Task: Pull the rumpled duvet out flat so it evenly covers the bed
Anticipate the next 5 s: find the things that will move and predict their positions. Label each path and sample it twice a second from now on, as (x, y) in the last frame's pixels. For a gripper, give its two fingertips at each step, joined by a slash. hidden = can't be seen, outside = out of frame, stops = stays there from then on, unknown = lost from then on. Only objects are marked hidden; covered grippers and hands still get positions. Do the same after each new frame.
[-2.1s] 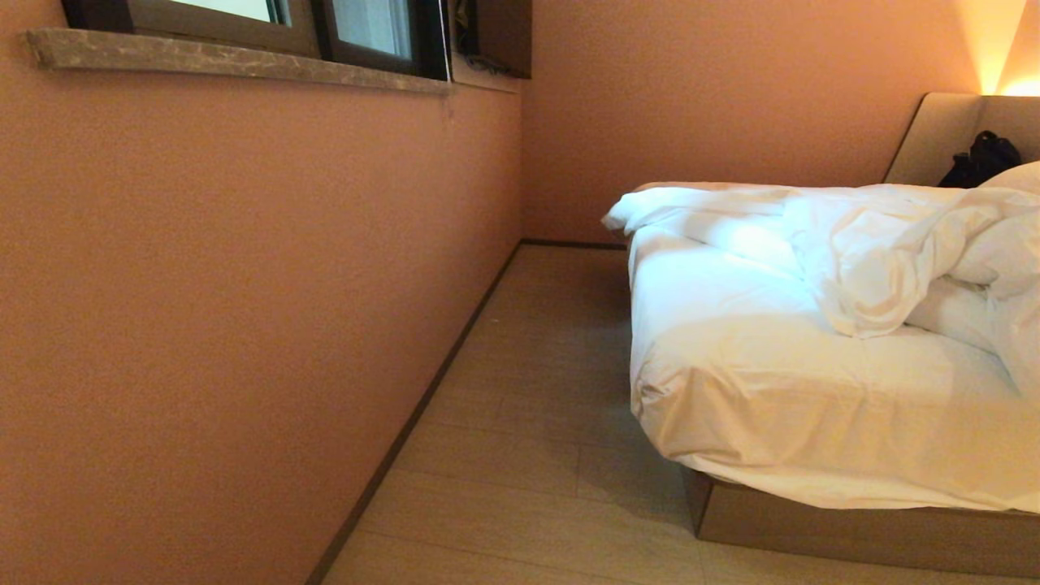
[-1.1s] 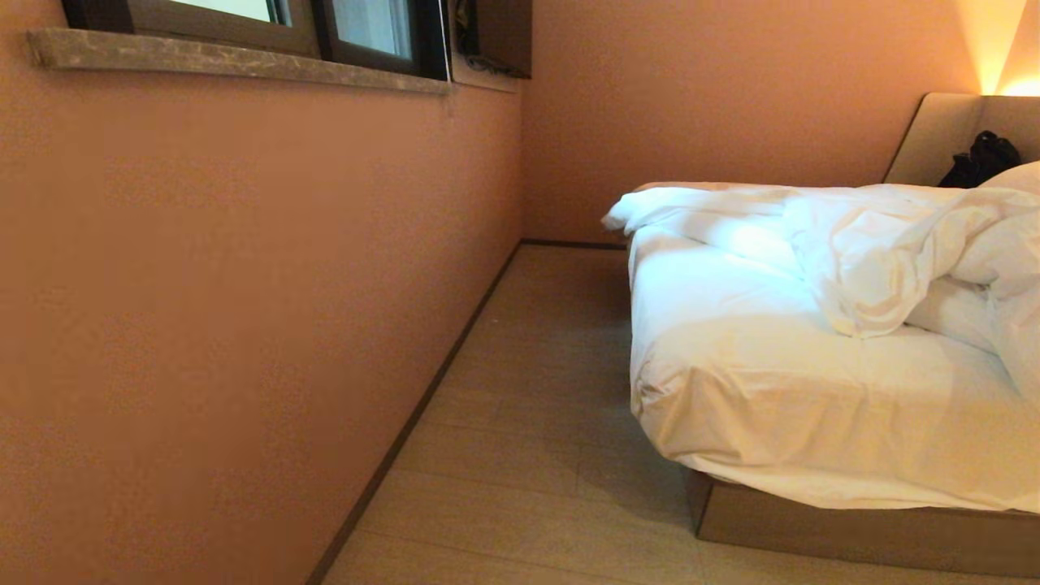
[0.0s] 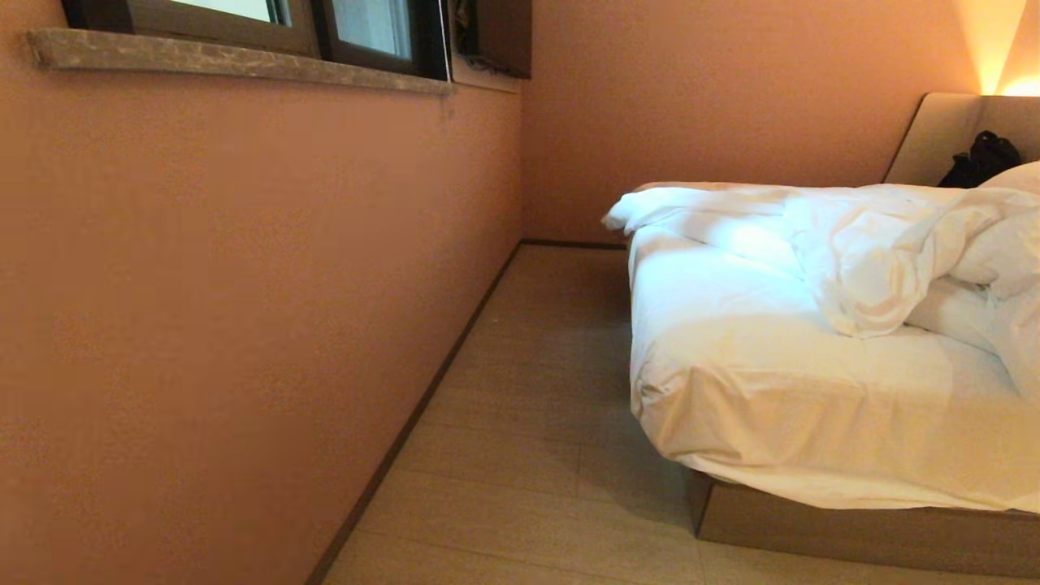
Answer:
white duvet: (930, 267) (935, 270) (950, 277) (980, 290) (995, 299) (998, 301) (998, 301) (998, 301) (996, 302) (974, 306) (945, 313)

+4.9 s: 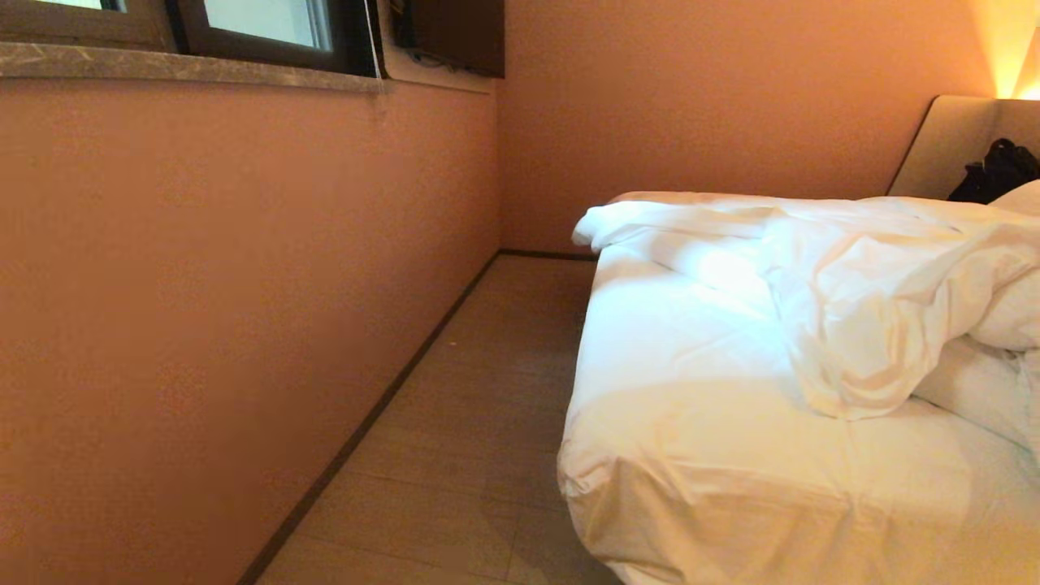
white duvet: (949, 312) (919, 319) (890, 328) (863, 333) (840, 338) (842, 338) (839, 337) (818, 330) (812, 329) (787, 335) (750, 339)

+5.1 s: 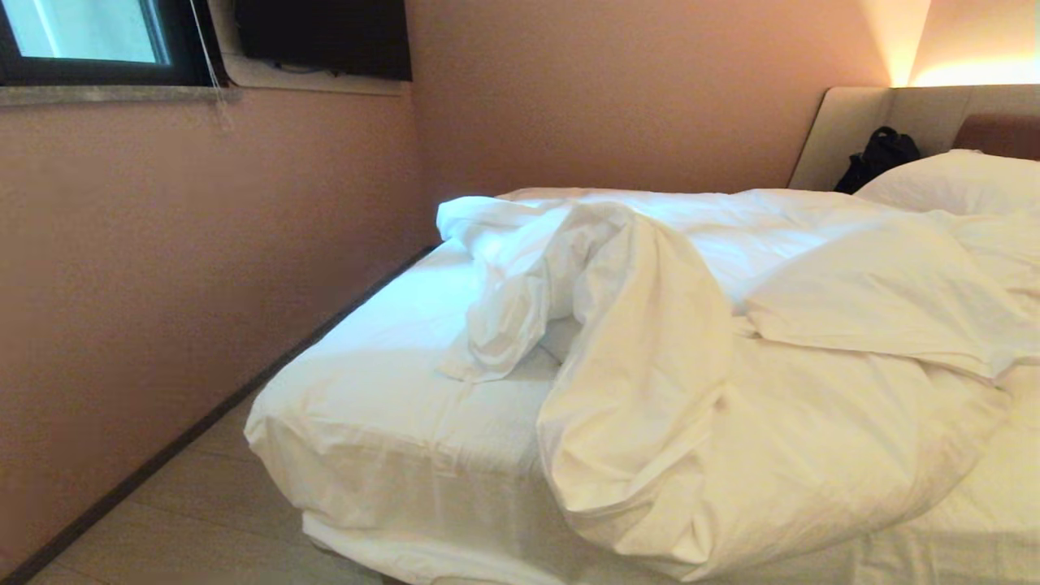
white duvet: (744, 340) (708, 343) (669, 349) (658, 351) stops
robot's right gripper: outside outside outside outside outside outside outside outside outside (1008, 583)/(1008, 583) (940, 446)/(940, 446)

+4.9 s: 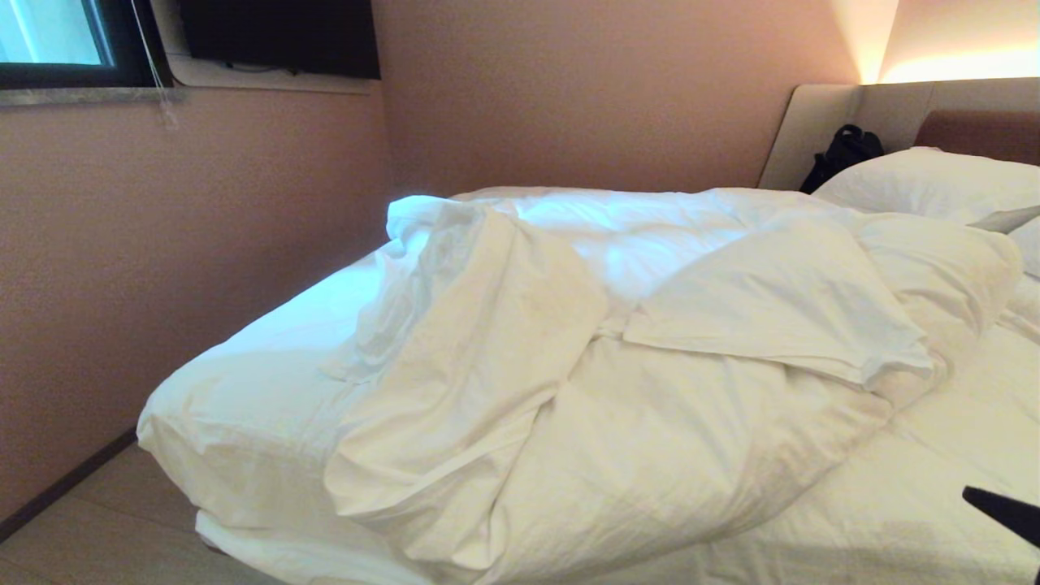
robot's right gripper: (956, 494)/(956, 494) (926, 326)/(926, 326) (923, 251)/(923, 251) (894, 253)/(894, 253) (891, 261)/(891, 261) (881, 279)/(881, 279) (881, 295)/(881, 295) (887, 298)/(902, 309) (882, 297)/(923, 326) (878, 302)/(921, 341) (862, 306)/(897, 347)

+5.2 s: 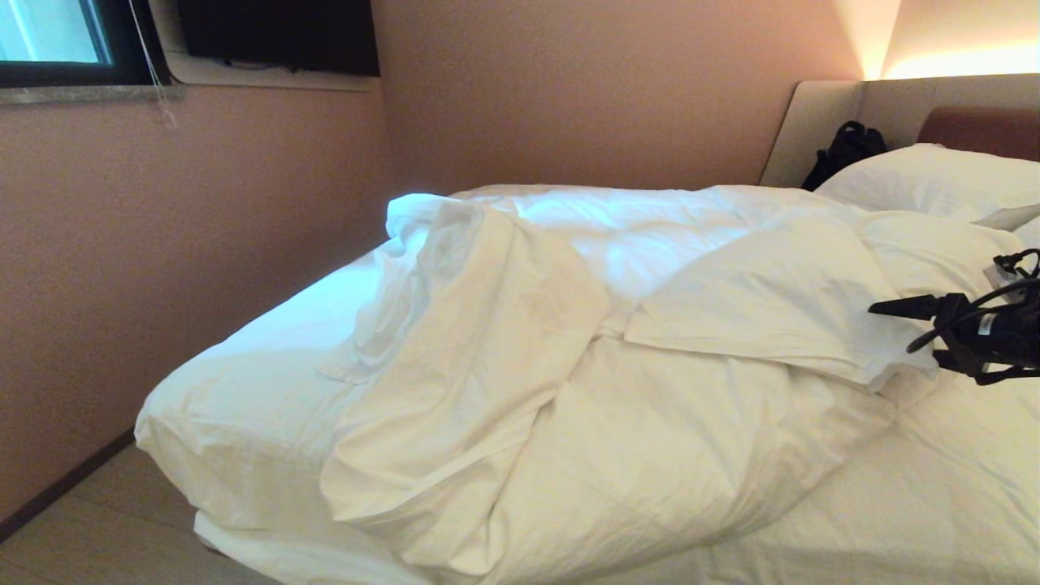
white duvet: (658, 351) (658, 351) (658, 351) (658, 351) (661, 351) (666, 352) (673, 354) (677, 357) (680, 360) (687, 366) (694, 374)
robot's right gripper: (858, 308)/(891, 350) (848, 313)/(876, 355) (832, 315)/(856, 357) (840, 323)/(852, 345) (849, 328)/(849, 328) (914, 287)/(914, 288) outside outside outside outside outside

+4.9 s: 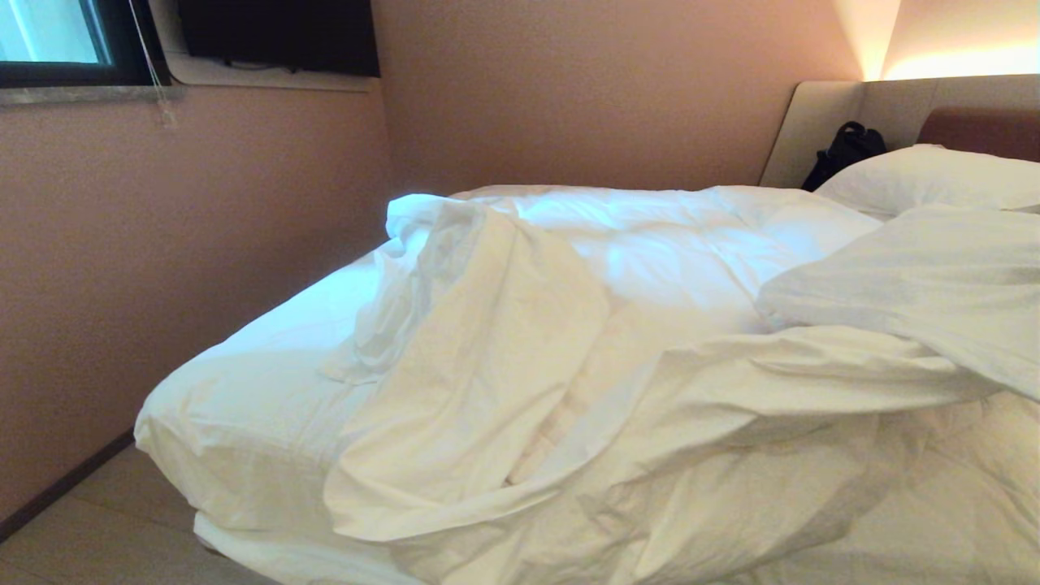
white duvet: (692, 372) (704, 384) (712, 392) stops
robot's right gripper: outside outside outside outside outside outside outside outside (1006, 264)/outside (1005, 241)/(1021, 255) (1015, 189)/(1015, 190)

